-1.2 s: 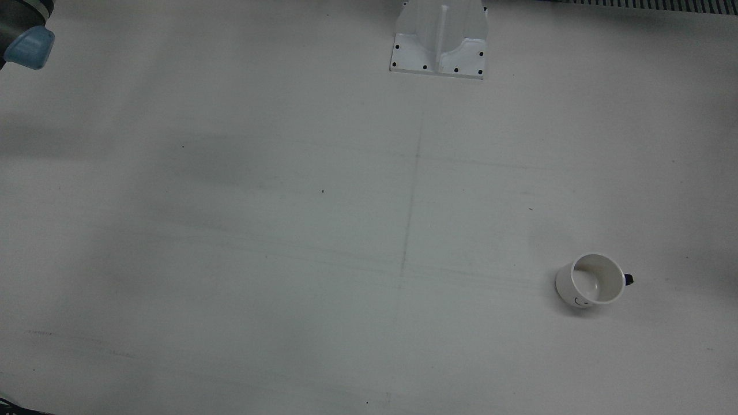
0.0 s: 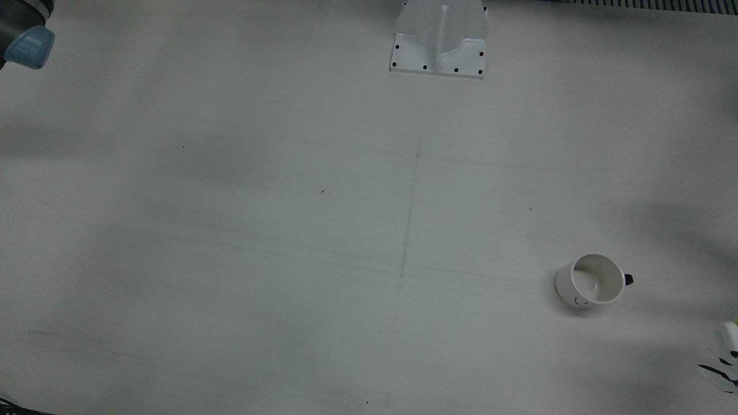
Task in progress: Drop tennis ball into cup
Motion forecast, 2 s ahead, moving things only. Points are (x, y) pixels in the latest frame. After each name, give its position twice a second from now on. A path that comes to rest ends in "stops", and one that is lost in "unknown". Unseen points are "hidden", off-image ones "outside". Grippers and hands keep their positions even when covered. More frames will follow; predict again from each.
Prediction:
yellow tennis ball: hidden hidden (642, 268) (621, 275) (600, 281)

